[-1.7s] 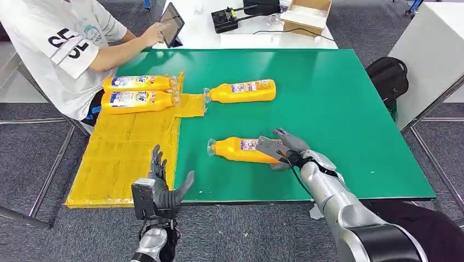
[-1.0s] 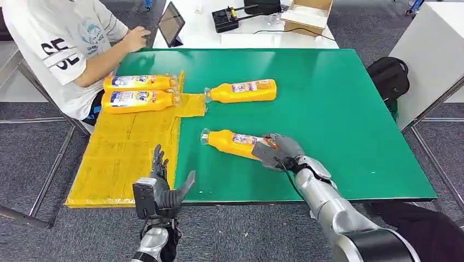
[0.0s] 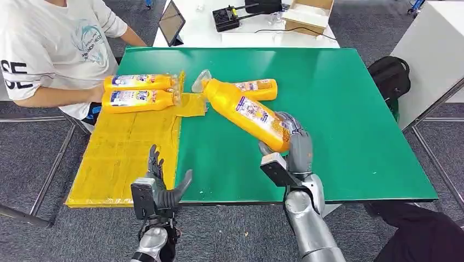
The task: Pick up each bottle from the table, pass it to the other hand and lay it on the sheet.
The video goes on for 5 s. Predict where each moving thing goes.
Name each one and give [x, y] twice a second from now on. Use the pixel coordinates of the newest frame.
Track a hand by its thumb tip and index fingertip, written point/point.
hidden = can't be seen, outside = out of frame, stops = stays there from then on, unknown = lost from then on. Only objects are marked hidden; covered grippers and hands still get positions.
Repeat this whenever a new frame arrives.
orange bottle with clear cap: [246, 115] [248, 121] [232, 135] [205, 154] [200, 160] [196, 163] [174, 172] [172, 173] [171, 175] [170, 174] [159, 157]
orange bottle with clear cap: [243, 91] [243, 91] [243, 91] [243, 91] [243, 91] [243, 91] [243, 91] [243, 91] [246, 100] [260, 147] [266, 166]
left robot hand: [190, 171]/[154, 145] [195, 172]/[164, 142] [200, 173]/[173, 142] [204, 176]/[181, 145] [207, 178]/[184, 146] [207, 177]/[186, 143] [199, 179]/[181, 143] [197, 179]/[178, 145] [197, 180]/[178, 149] [196, 177]/[178, 153] [189, 161]/[168, 141]
right robot hand: [260, 143]/[278, 114] [261, 151]/[283, 121] [247, 167]/[269, 135] [223, 186]/[242, 152] [220, 192]/[235, 158] [217, 195]/[231, 159] [196, 201]/[206, 166] [194, 202]/[203, 166] [193, 204]/[201, 168] [191, 207]/[199, 165] [192, 213]/[191, 161]
human hand on the left: [107, 87]/[111, 93] [105, 90]/[109, 97] [104, 93]/[108, 99] [104, 93]/[108, 99] [104, 93]/[108, 99] [104, 93]/[108, 99] [104, 93]/[108, 99] [112, 69]/[115, 74] [194, 61]/[202, 58] [228, 124]/[240, 134] [213, 86]/[221, 98]

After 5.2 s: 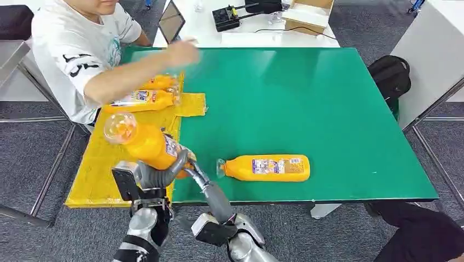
orange bottle with clear cap: [152, 147] [120, 110] [138, 122] [139, 141] [139, 146] [141, 147] [141, 146] [141, 145] [141, 145] [141, 145] [139, 136]
left robot hand: [186, 151]/[161, 132] [152, 117]/[112, 109] [147, 131]/[133, 107] [148, 149]/[139, 126] [148, 153]/[140, 131] [149, 154]/[141, 132] [152, 150]/[140, 125] [155, 145]/[138, 121] [155, 135]/[128, 109] [140, 116]/[96, 94] [131, 120]/[78, 101]
right robot hand: [194, 216]/[186, 159] [207, 198]/[208, 131] [233, 187]/[244, 115] [242, 183]/[255, 111] [240, 183]/[252, 112] [230, 184]/[239, 117] [213, 186]/[231, 121] [202, 183]/[228, 123] [208, 181]/[228, 125] [202, 182]/[223, 126] [215, 182]/[236, 130]
human hand on the left: [194, 43]/[199, 54] [90, 41]/[97, 38] [93, 17]/[100, 16] [97, 27]/[104, 27] [95, 27]/[103, 27] [97, 29]/[104, 29] [95, 30]/[102, 30] [96, 31]/[103, 30] [96, 30]/[104, 30] [108, 50]/[113, 54] [115, 76]/[117, 87]
human hand on the right: outside [425, 238]/[400, 227] [400, 235]/[379, 224] [387, 234]/[367, 226] [385, 235]/[362, 229] [392, 235]/[366, 228] [395, 235]/[371, 227] [413, 227]/[388, 217] [439, 222]/[417, 226] outside outside

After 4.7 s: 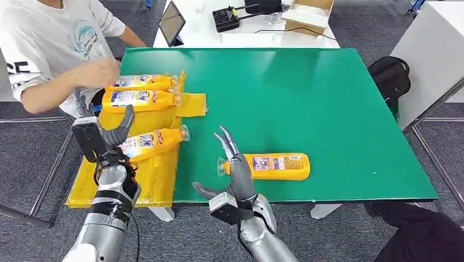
orange bottle with clear cap: [141, 145] [138, 129] [135, 116] stops
orange bottle with clear cap: [265, 167] [265, 167] [266, 166] [269, 161] [273, 157] [283, 152] [284, 149] [276, 150] [266, 152] [261, 154] [260, 154]
left robot hand: [130, 106]/[78, 88] [132, 129]/[78, 109] [136, 147]/[81, 127] [145, 150]/[94, 131] [149, 149]/[100, 130] [161, 147]/[115, 125] [170, 146]/[126, 123] [173, 146]/[131, 123] [176, 147]/[135, 124] stops
right robot hand: [194, 184]/[220, 127] [229, 181]/[246, 131] [259, 178]/[268, 135] [265, 173]/[273, 133] [270, 171]/[277, 130] [297, 166]/[294, 130] [312, 164]/[305, 134] [309, 166]/[306, 138] [300, 173]/[302, 142] [294, 176]/[297, 142] [296, 174]/[297, 139]
human hand on the left: [116, 63]/[120, 69] [114, 84]/[116, 98] [109, 96]/[110, 113] [98, 78]/[100, 85] [111, 82]/[113, 88] [113, 75]/[117, 80] stops

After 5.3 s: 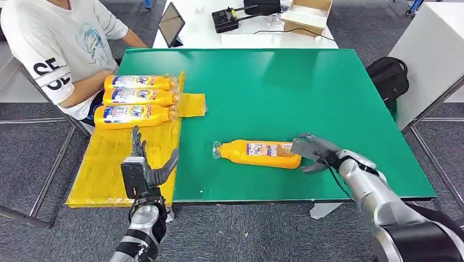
orange bottle with clear cap: [260, 154] [260, 154] [260, 154] [260, 154] [260, 154] [260, 154] [260, 154] [260, 154] [259, 154] [258, 149] [254, 145]
right robot hand: [302, 170]/[300, 135] [323, 145]/[325, 109] [291, 148]/[290, 109] [254, 162]/[248, 120] [245, 166]/[238, 123] [249, 166]/[242, 125] [256, 166]/[252, 126] [263, 169]/[259, 131] [269, 169]/[264, 131] [273, 168]/[269, 131] [271, 168]/[268, 134]

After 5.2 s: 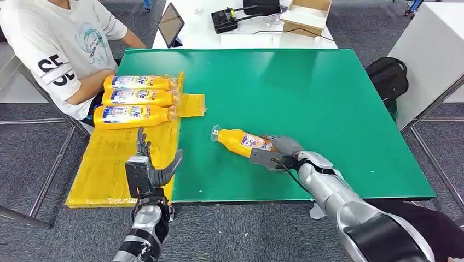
orange bottle with clear cap: [251, 146] [244, 145] [253, 104] [256, 118] [258, 132] [264, 136] [230, 153] [205, 166] [201, 169] [197, 171] [196, 172]
left robot hand: [181, 151]/[141, 128] [181, 151]/[141, 127] [178, 153]/[139, 130] [190, 159]/[160, 130] [201, 166]/[181, 129] [208, 171]/[193, 130] [213, 174]/[195, 136] [214, 175]/[194, 140] [214, 177]/[195, 140] [213, 176]/[198, 142] [210, 176]/[200, 149]
right robot hand: [268, 169]/[264, 137] [260, 169]/[257, 137] [254, 138]/[276, 103] [252, 151]/[278, 118] [251, 164]/[279, 132] [253, 167]/[284, 138] [228, 184]/[250, 150] [208, 197]/[223, 160] [203, 199]/[218, 163] [200, 200]/[214, 164] [199, 201]/[213, 165]
human hand on the left: [113, 71]/[117, 76] [113, 70]/[117, 75] [152, 28]/[160, 17] [133, 34]/[140, 29] [114, 40]/[120, 40] [128, 41]/[135, 44] [136, 31]/[145, 37] [107, 11]/[117, 14] [95, 4]/[104, 3] [105, 9]/[115, 11] [122, 21]/[132, 26]

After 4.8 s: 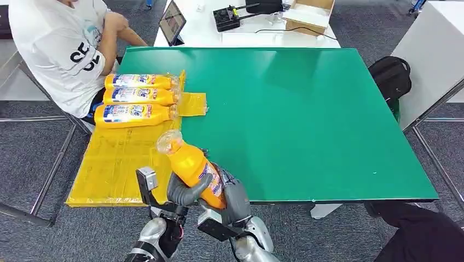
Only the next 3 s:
orange bottle with clear cap: [196, 172] [196, 173] [188, 157] [159, 136] [123, 116] [111, 130] [126, 145]
left robot hand: [210, 175]/[200, 148] [210, 177]/[199, 151] [207, 164]/[178, 145] [179, 139]/[142, 129] [146, 119]/[104, 112] [130, 135]/[110, 109] [144, 153]/[141, 128]
right robot hand: [199, 200]/[213, 164] [199, 201]/[213, 166] [188, 201]/[207, 148] [200, 194]/[208, 142] [218, 182]/[218, 132] [239, 169]/[251, 114] [243, 170]/[255, 111]
human hand on the left: [113, 14]/[124, 19] [134, 30]/[144, 37] [139, 33]/[149, 40] [118, 14]/[127, 19] [104, 5]/[112, 5] [115, 14]/[126, 18] [128, 26]/[138, 33]
human hand on the right: outside outside outside outside [407, 248]/[386, 240] [383, 240]/[362, 233] [374, 244]/[355, 237]

